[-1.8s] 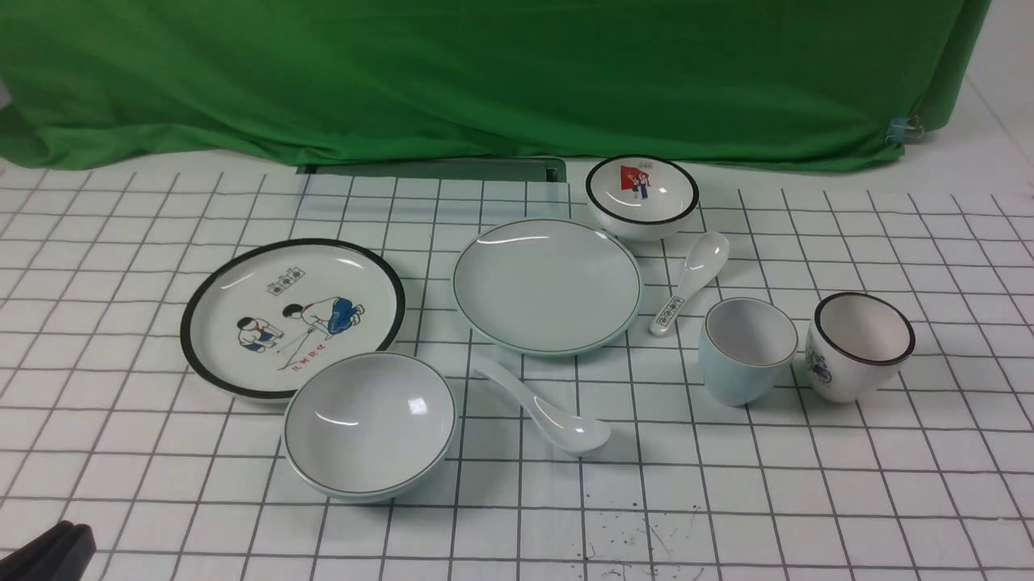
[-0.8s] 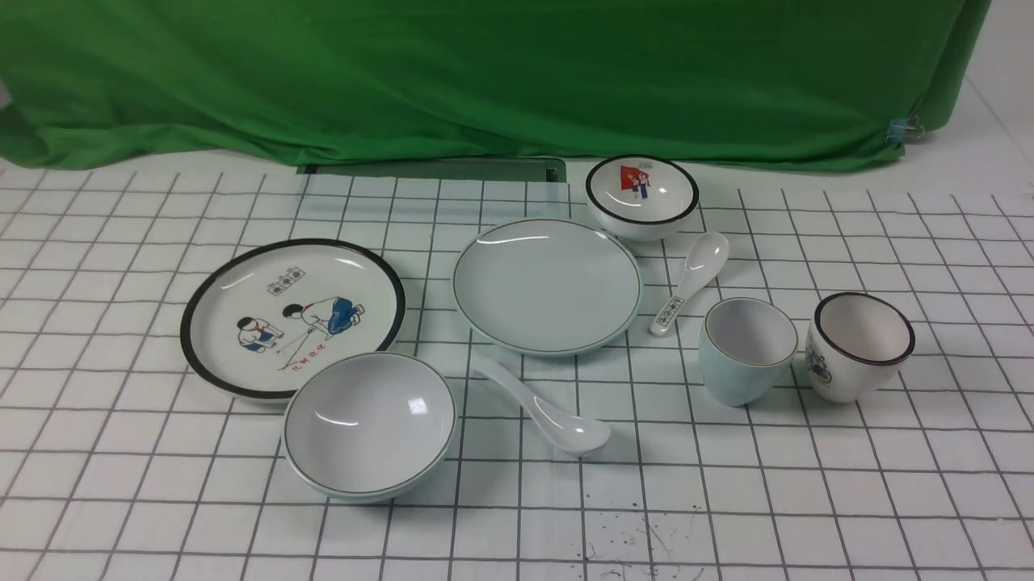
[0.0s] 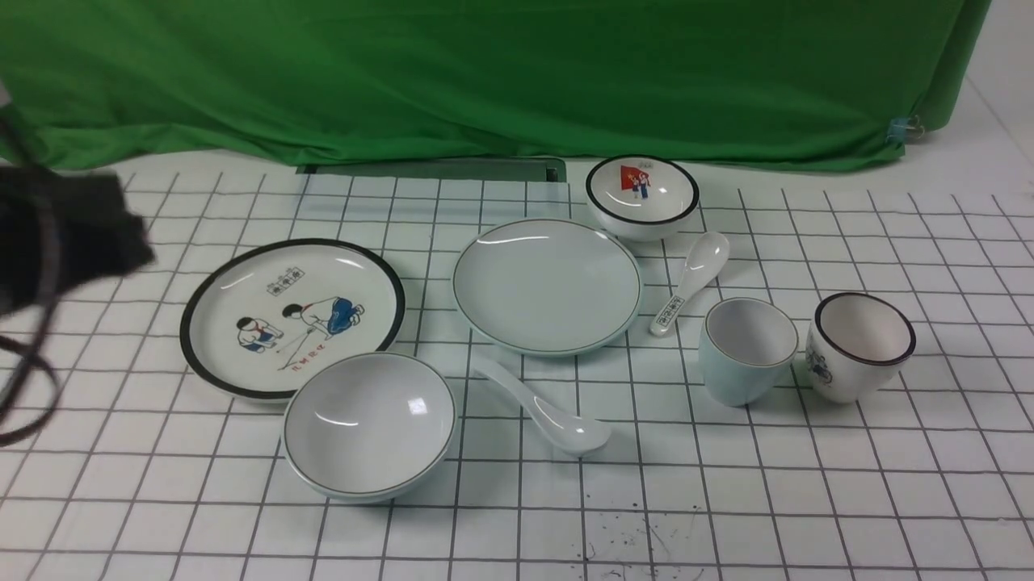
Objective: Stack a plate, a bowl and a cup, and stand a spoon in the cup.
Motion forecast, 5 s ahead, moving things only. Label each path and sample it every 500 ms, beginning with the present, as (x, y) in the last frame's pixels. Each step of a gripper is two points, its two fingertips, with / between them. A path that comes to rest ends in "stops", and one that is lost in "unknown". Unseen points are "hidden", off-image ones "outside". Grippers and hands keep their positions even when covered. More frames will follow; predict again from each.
pale blue bowl: (370, 426) (369, 426) (399, 382) (484, 290) (542, 257) (545, 270) stops
pale blue cup: (746, 350) (746, 350) (746, 350) (746, 350) (746, 350) (746, 350) (746, 350) (684, 265) (622, 203) (594, 224) (566, 244)
robot's left gripper: (114, 203)/(117, 203) (251, 439)/(303, 439) (301, 424)/(312, 424) (464, 203)/(467, 204) (487, 244)/(497, 246) (469, 191)/(520, 199) (433, 103)/(492, 107) (372, 298)/(427, 304) (367, 300)/(421, 303) (376, 333)/(430, 334) (452, 376)/(517, 388)
robot's right gripper: outside (944, 509)/(945, 509) (868, 523)/(870, 521) (856, 487)/(859, 485) (855, 496)/(862, 491) (792, 399)/(834, 377) (753, 300)/(788, 276) (747, 295)/(754, 290) (581, 185)/(588, 181) (563, 238)/(588, 224) (608, 132)/(642, 115)

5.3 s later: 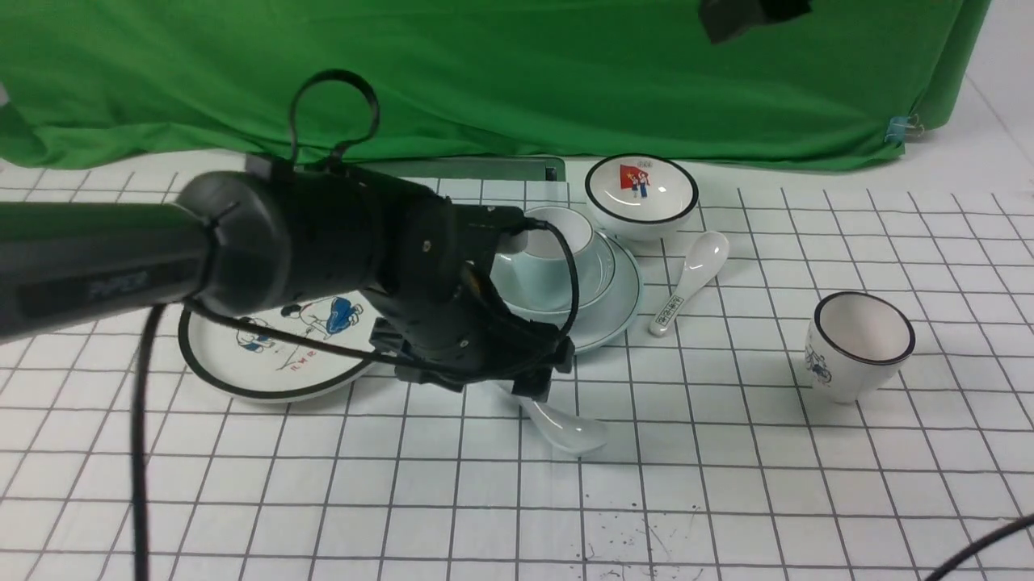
plain white ceramic spoon: (545, 410) (540, 412) (535, 408) (533, 408) (532, 412) (520, 408) (470, 423) (466, 361) (569, 181) (574, 176) (566, 205)
robot's left gripper: (469, 380)/(544, 392) (463, 392)/(533, 403) (472, 363)/(528, 369) (487, 396)/(553, 410) (466, 370)/(534, 390) (485, 394)/(552, 402) (458, 400)/(488, 408) (477, 262)/(492, 266) (600, 93)/(614, 99) (580, 139)/(594, 144) (527, 132)/(560, 150)
robot's right gripper: (716, 27)/(756, 8) (937, 247)/(985, 222) (983, 379)/(1032, 356) (985, 378)/(1032, 352) (987, 377)/outside (990, 381)/outside (1006, 402)/outside (1009, 406)/outside (1009, 406)/outside (1012, 400)/outside outside

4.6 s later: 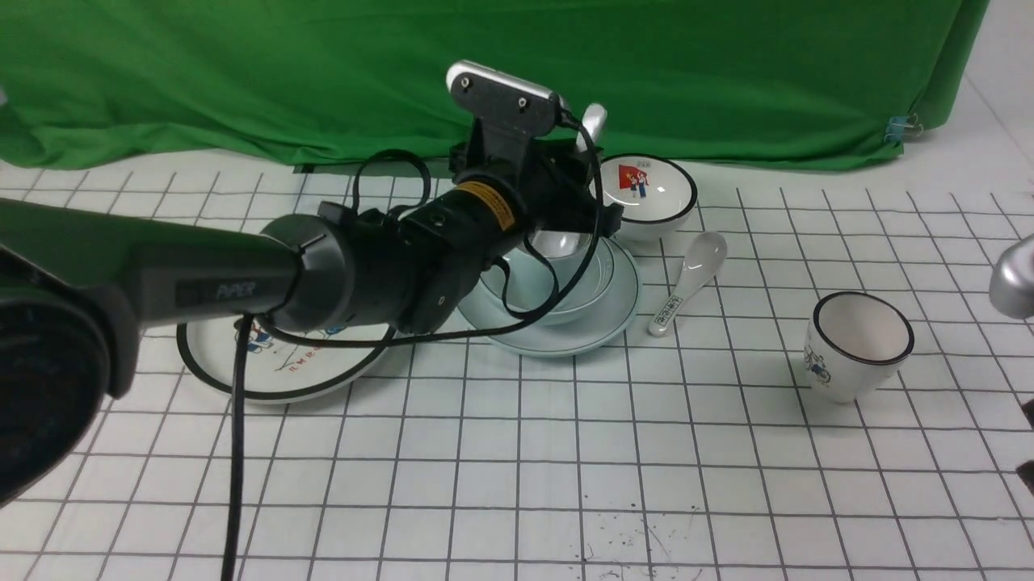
plain white ceramic spoon: (570, 184) (565, 210) stops
robot's left gripper: (578, 152)/(597, 160) (505, 91)/(530, 104) (246, 49)/(246, 49) (183, 302)/(183, 302) (20, 301)/(22, 302) (8, 485)/(11, 485) (52, 549)/(58, 550) stops
robot's right gripper: outside outside (1032, 497)/outside (1018, 510)/(1024, 506) (1014, 512)/(1028, 503) (1012, 513)/(1030, 501) (1010, 514)/(1032, 500) (1008, 515)/(1032, 499) outside outside outside

